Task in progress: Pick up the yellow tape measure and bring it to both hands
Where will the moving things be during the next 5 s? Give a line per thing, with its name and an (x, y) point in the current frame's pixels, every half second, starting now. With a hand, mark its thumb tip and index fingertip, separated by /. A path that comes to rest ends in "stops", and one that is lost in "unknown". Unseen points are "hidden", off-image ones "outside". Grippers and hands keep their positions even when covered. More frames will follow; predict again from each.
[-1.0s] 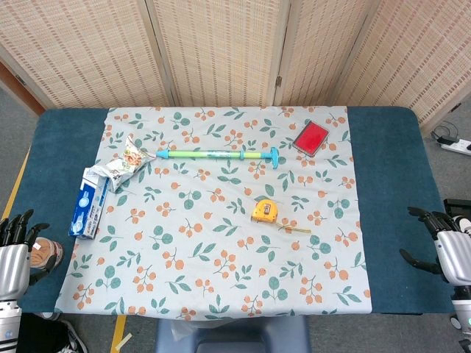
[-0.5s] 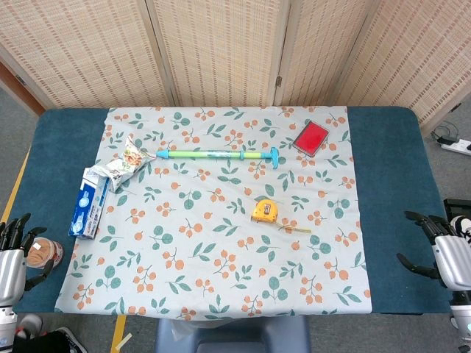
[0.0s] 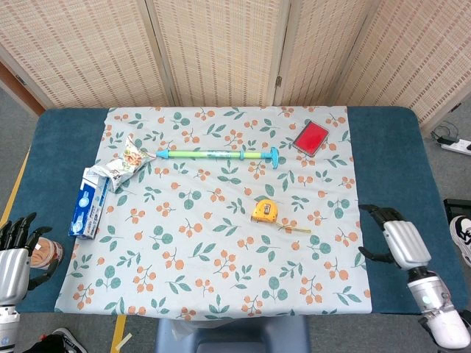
yellow tape measure: (265, 211) (265, 211) (265, 211) (265, 211) (264, 210) (262, 207) (248, 202) (232, 200) (223, 200) (219, 203) (220, 204)
left robot hand: (57, 260)/(52, 229) (56, 260)/(52, 229) (54, 262)/(49, 231) (52, 262)/(47, 231) (53, 259)/(48, 228) (77, 242)/(73, 209) (143, 219)/(142, 180) (185, 210)/(186, 167) (202, 212)/(205, 168) (209, 212)/(213, 169) (208, 210)/(211, 167)
right robot hand: (359, 248)/(359, 207) (302, 235)/(295, 193) (272, 228)/(263, 190) (268, 225)/(260, 196) (266, 222)/(261, 198) (262, 218)/(258, 194) (249, 214)/(246, 188) (233, 212)/(231, 186) (224, 213)/(220, 187) (221, 215)/(217, 189) (221, 217)/(216, 190)

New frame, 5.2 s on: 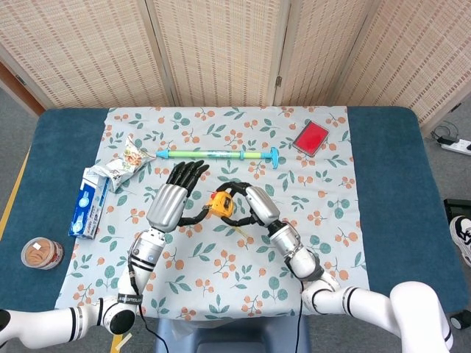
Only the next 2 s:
yellow tape measure: (221, 204) (221, 205) (223, 203) (238, 202) (272, 202)
left robot hand: (207, 209)/(209, 166) (200, 201)/(204, 178) (199, 200)/(201, 194) (188, 194)/(189, 190) (160, 181)/(160, 176)
right robot hand: (222, 218)/(217, 190) (222, 218)/(218, 191) (224, 216)/(220, 189) (239, 215)/(236, 188) (273, 215)/(269, 188)

